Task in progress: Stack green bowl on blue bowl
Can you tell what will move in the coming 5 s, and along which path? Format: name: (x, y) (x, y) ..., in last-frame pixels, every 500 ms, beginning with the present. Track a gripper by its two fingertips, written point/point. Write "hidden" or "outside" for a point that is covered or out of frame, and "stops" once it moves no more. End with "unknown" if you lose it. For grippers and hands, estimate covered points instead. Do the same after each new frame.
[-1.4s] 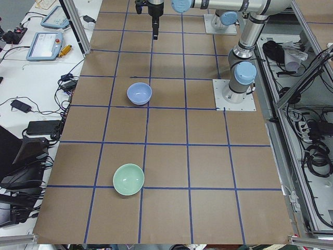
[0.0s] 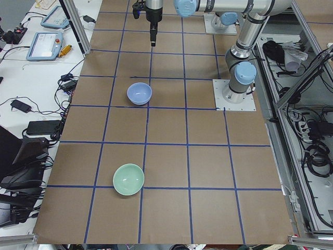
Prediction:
robot's left gripper: (153, 49)/(154, 38) (152, 72)/(155, 60) (151, 96)/(157, 82) (150, 127)/(160, 114) (153, 155)/(166, 143) (151, 171)/(167, 162) (146, 178)/(162, 170) (140, 179)/(157, 173) (138, 182)/(154, 176) stops

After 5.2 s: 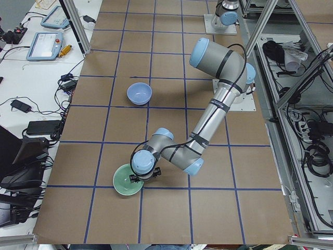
green bowl: (129, 179) (129, 180) (130, 182) (130, 182) (128, 181) (124, 177) (120, 171) (122, 133) (124, 95) (129, 86) (134, 85)
robot's left gripper: (138, 181)/(154, 176) (142, 180)/(149, 178) (145, 179)/(146, 179) (144, 180)/(145, 179) (144, 180)/(145, 179) (142, 179)/(144, 179) (134, 168)/(134, 168) (123, 131)/(124, 131) (135, 96)/(136, 96) (143, 82)/(144, 82) (148, 86)/(149, 86)

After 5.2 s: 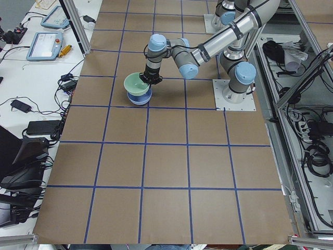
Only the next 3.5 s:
green bowl: (137, 84) (138, 88) (139, 92) stops
robot's left gripper: (149, 88)/(150, 88) (149, 88)/(153, 89) (143, 83)/(157, 84) (140, 68)/(155, 65) (140, 54)/(153, 47) (147, 49)/(155, 40) (158, 45)/(159, 34) (161, 42)/(161, 31)

